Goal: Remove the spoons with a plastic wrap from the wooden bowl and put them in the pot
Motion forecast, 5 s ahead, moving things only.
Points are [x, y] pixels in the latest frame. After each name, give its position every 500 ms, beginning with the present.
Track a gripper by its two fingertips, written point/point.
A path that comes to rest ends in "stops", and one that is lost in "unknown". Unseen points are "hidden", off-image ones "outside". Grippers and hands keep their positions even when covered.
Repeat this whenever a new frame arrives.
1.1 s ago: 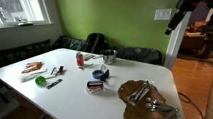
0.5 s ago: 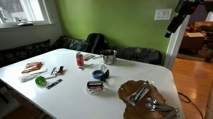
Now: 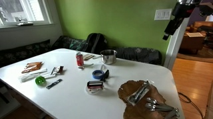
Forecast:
plastic-wrapped spoons: [140, 93] [140, 93] [140, 93] [140, 93] [140, 93] [140, 93] [140, 93] [139, 93] [137, 91] [135, 84] [132, 65]
gripper: [171, 35]/[165, 40] [159, 50]/[158, 57] [157, 62]/[162, 71] [156, 65]/[165, 74] [157, 81]/[172, 90] [151, 78]/[164, 88] [142, 79]/[152, 90] [143, 88]/[149, 95] [142, 87]/[142, 87] [141, 83]/[141, 83] [133, 60]/[133, 60]

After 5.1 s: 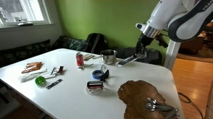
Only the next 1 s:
plastic-wrapped spoons: [131, 59] [128, 50] [124, 30]
gripper: [134, 57]/[134, 57] [132, 48]/[132, 48] [128, 27]/[128, 27]

